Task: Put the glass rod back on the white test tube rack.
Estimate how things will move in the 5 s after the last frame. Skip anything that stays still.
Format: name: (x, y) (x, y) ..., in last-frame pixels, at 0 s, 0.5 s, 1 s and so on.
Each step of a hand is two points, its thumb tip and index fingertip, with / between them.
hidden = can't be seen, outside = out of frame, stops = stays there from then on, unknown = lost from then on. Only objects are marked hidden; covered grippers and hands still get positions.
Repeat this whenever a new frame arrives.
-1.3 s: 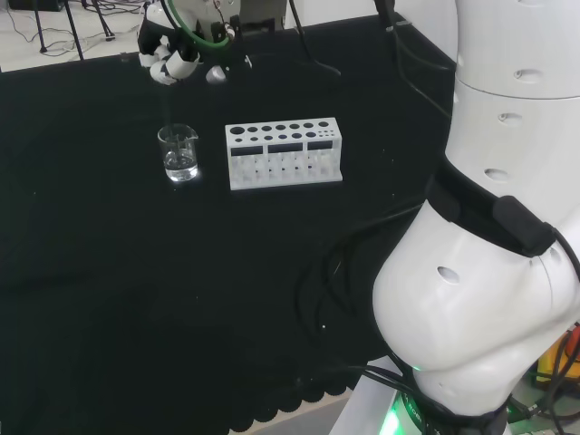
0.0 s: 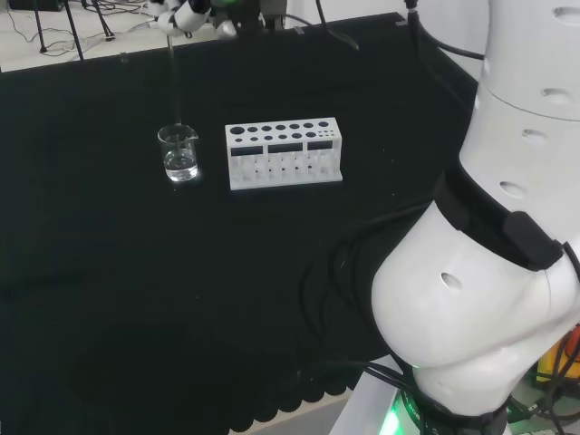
glass rod: (173, 66) (203, 42) (241, 39) (275, 39) (289, 48) (291, 54) (295, 58) (298, 61) (297, 65) (297, 66) (293, 58)
five-fingered robot hand: (179, 24)/(166, 16) outside outside (285, 0)/(274, 0) (296, 5)/(285, 1) (298, 11)/(286, 6) (303, 15)/(290, 11) (306, 19)/(293, 16) (306, 25)/(292, 22) (305, 39)/(292, 32) (302, 32)/(289, 24)

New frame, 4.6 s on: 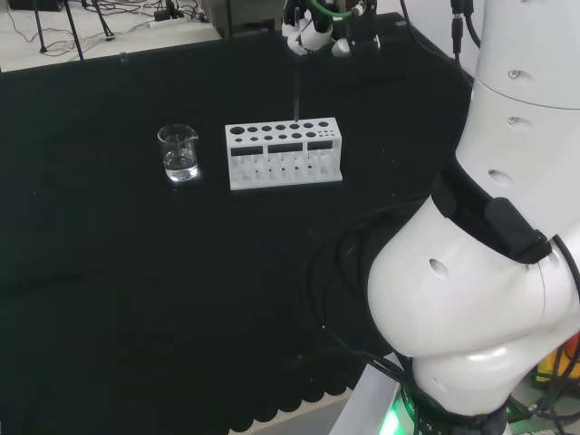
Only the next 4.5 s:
glass rod: (296, 66) (293, 56) (294, 64) (295, 75) (296, 88) (295, 98) (297, 103) (299, 106) (297, 106) (291, 106)
five-fingered robot hand: (304, 43)/(292, 34) (301, 30)/(288, 21) (302, 40)/(289, 31) (303, 52)/(290, 42) (304, 63)/(290, 53) (304, 73)/(290, 63) (307, 78)/(293, 68) (310, 82)/(295, 71) (314, 83)/(292, 67) (316, 85)/(289, 60)

